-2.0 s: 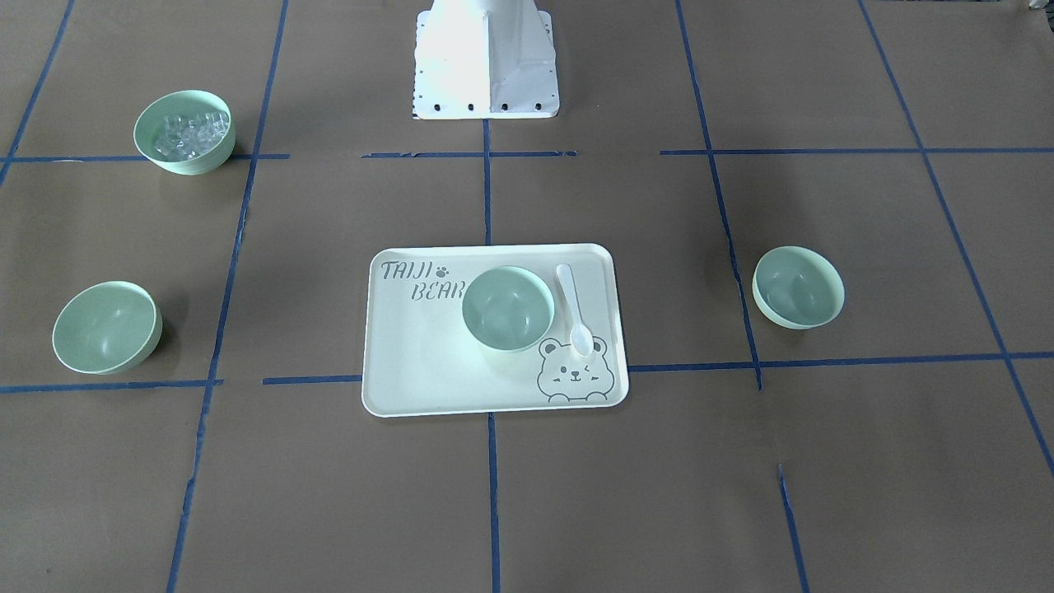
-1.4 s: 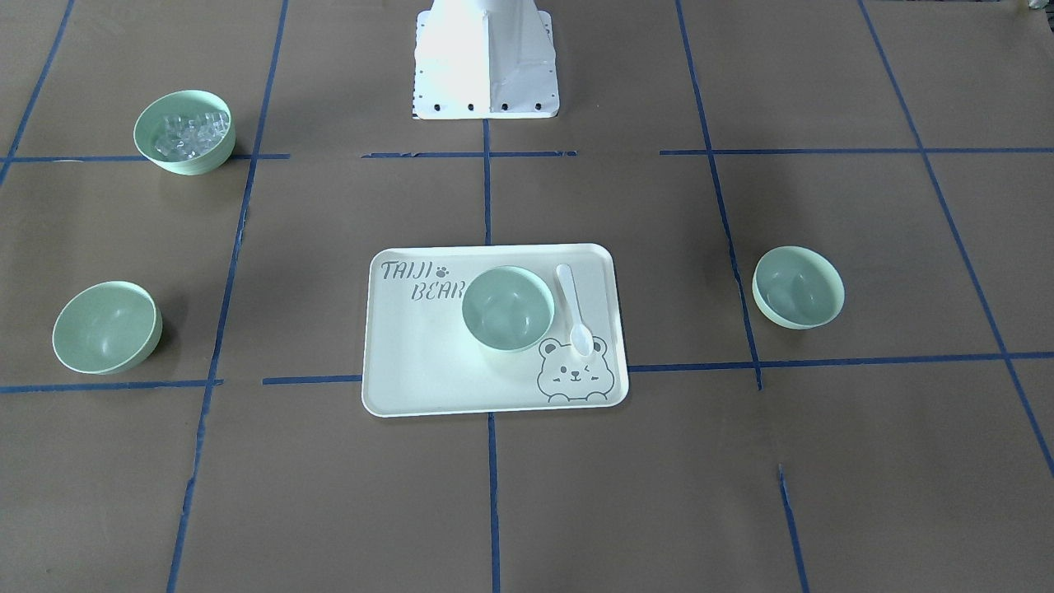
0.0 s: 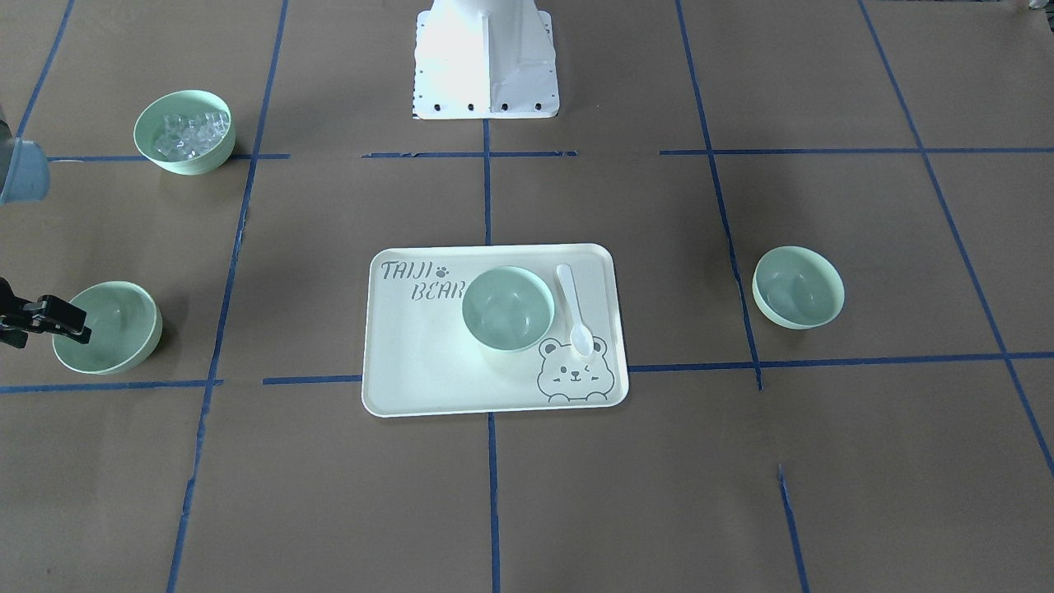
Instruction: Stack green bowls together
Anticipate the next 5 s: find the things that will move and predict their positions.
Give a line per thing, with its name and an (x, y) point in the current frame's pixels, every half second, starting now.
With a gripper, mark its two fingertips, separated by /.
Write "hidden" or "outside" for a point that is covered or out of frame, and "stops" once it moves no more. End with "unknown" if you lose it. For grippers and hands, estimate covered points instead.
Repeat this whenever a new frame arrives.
empty green bowl: (107, 328) (160, 318) (214, 308) (287, 294) (442, 264) (483, 279) (509, 289) (511, 292) stops
robot's right gripper: (85, 340)/(26, 344) (75, 343)/(48, 344) (95, 335)/(93, 335) (262, 296)/(260, 296) (407, 269)/(405, 269) (462, 287)/(459, 287) (467, 290)/(465, 290) (469, 293)/(466, 293) stops

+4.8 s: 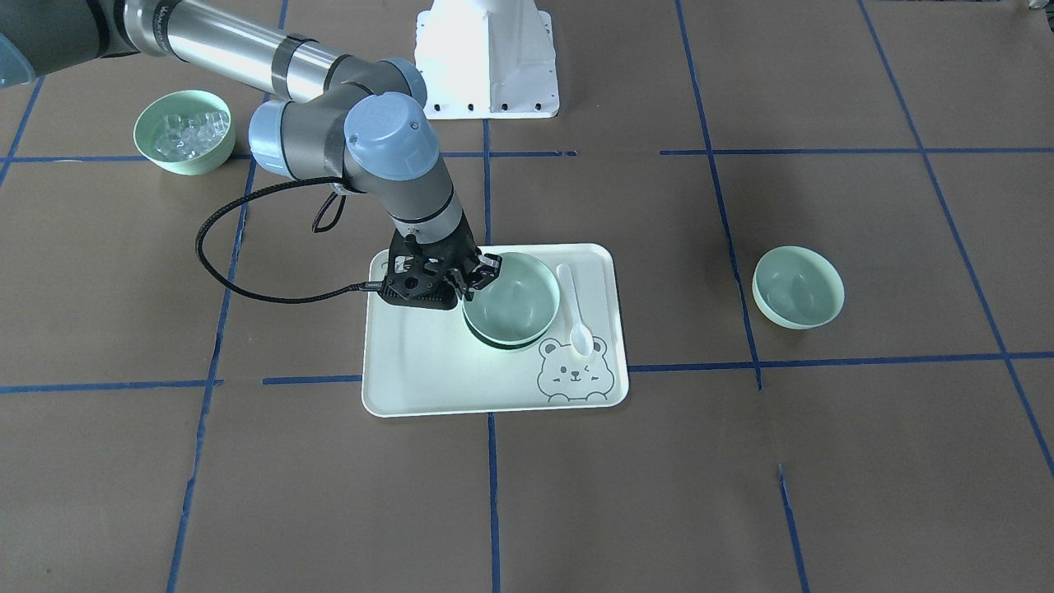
empty green bowl: (799, 287) (799, 287) (799, 287) (799, 287) (799, 287) (791, 285) (744, 277) (582, 283) (535, 289) (504, 294) (506, 295)
robot's left gripper: outside outside (1033, 246)/(971, 230) (893, 271)/(844, 264) (864, 283)/(819, 281) (834, 287)/(829, 287) (784, 280)/(782, 280) (616, 277)/(614, 277) (550, 283)/(548, 284) stops
robot's right gripper: (470, 298)/(468, 298) (484, 300)/(452, 297) (466, 290)/(407, 285) (400, 273)/(341, 269) (395, 273)/(336, 269) (394, 272)/(335, 269) (391, 265)/(332, 263) (320, 260)/(260, 259) (267, 264)/(205, 266) stops

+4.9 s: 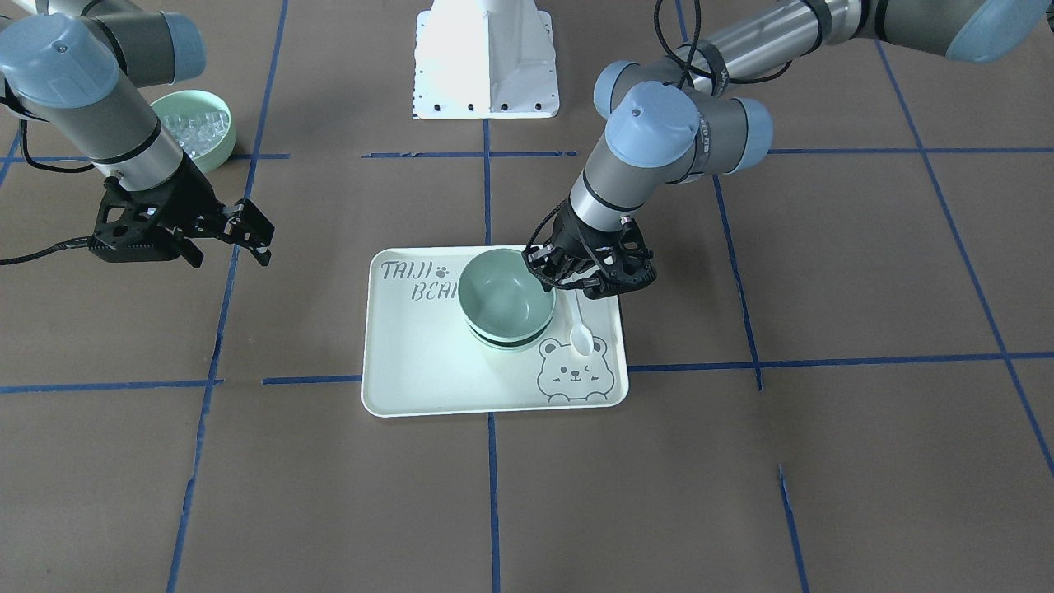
robot's left gripper: (547, 285)/(544, 286) (550, 288)/(547, 288) (559, 293)/(545, 296) (596, 276)/(542, 282) (744, 275)/(685, 266) (1016, 280)/(944, 259) outside outside outside stops
robot's right gripper: (266, 263)/(203, 265) (267, 263)/(205, 265) (268, 263)/(206, 265) (263, 264)/(200, 265) (140, 273)/(71, 279) outside outside outside outside outside outside

